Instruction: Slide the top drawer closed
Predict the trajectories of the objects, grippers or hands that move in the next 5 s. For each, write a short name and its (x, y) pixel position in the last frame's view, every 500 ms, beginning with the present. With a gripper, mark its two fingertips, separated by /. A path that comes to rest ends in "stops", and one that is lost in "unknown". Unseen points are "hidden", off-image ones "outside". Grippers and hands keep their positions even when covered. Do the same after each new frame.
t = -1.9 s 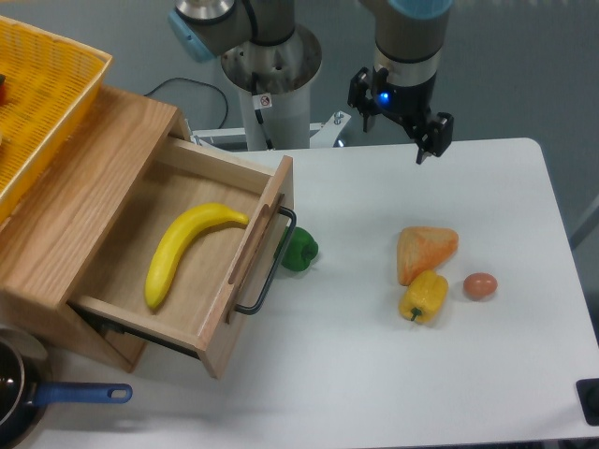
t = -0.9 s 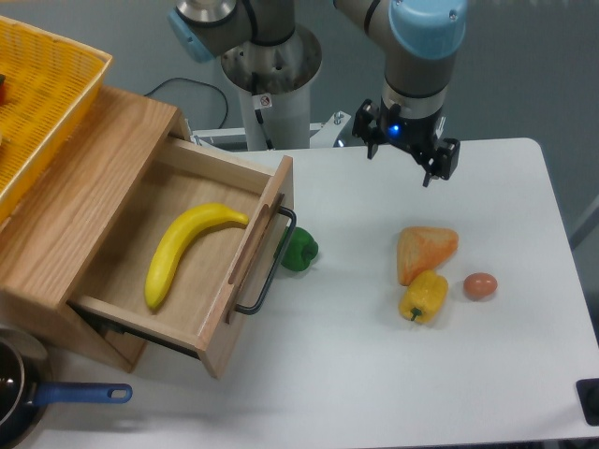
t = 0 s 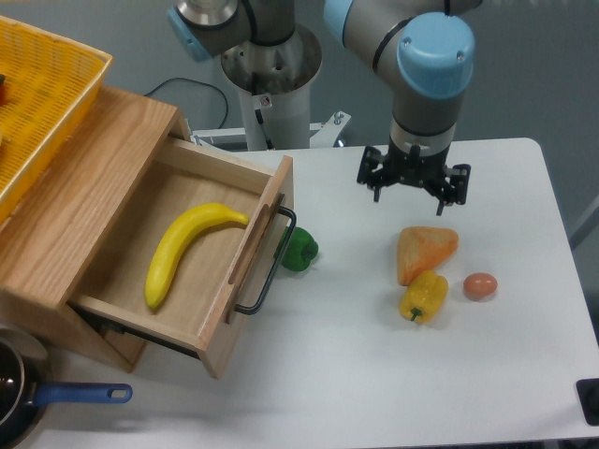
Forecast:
wooden top drawer with black handle: (189, 254) (189, 254) (189, 254) (189, 254) (189, 254) (186, 253) (183, 252) (177, 250) (165, 246) (155, 242) (146, 238)
yellow banana: (183, 244) (183, 244) (183, 244) (183, 244) (183, 244) (181, 243) (178, 242) (172, 240) (161, 236) (152, 233) (143, 231)
gripper: (438, 208)/(381, 196) (423, 234)/(363, 231) (399, 255)/(337, 252) (370, 264)/(310, 258) (363, 264)/(302, 259) (354, 265)/(294, 259) (347, 267)/(287, 260) (341, 267)/(281, 260) (327, 262)/(268, 253) (315, 260)/(256, 250) (306, 257)/(247, 247)

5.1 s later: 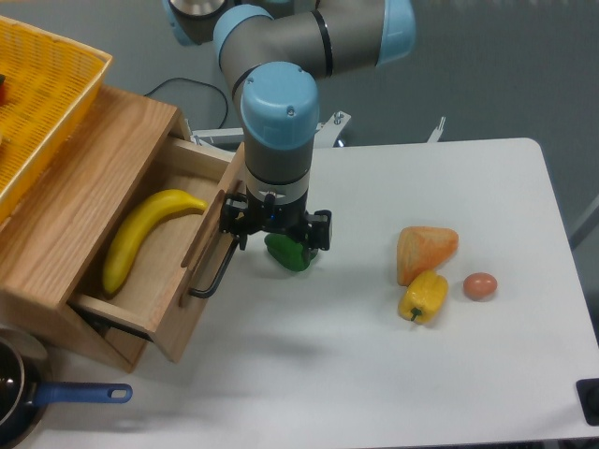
wooden top drawer with black handle: (144, 238) (133, 234) (122, 229) (112, 226) (103, 223) (96, 221) (88, 218) (82, 216) (77, 214) (75, 213) (71, 211)
yellow banana: (141, 230) (130, 226) (119, 223) (110, 220) (101, 216) (97, 215) hidden hidden hidden hidden hidden
gripper: (303, 256)/(244, 246) (291, 257)/(232, 247) (278, 255)/(220, 244) (268, 254)/(210, 243) (261, 253)/(202, 241) (253, 253)/(195, 241) (242, 252)/(184, 240) (236, 252)/(179, 239) (233, 251)/(175, 238) (231, 248)/(173, 235) (227, 248)/(169, 234)

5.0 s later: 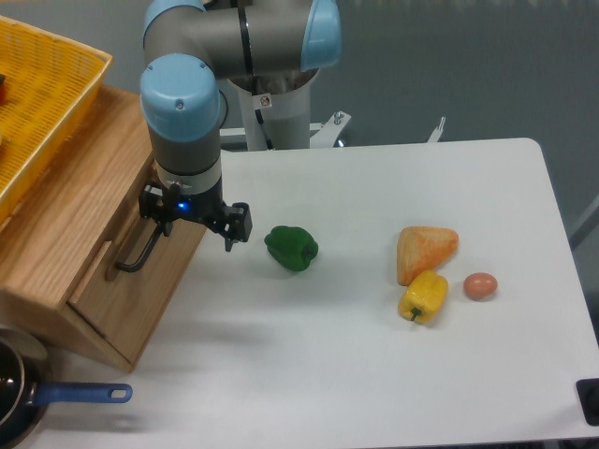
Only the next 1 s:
gripper: (227, 248)/(169, 234) (235, 246)/(177, 233) (300, 246)/(243, 233)

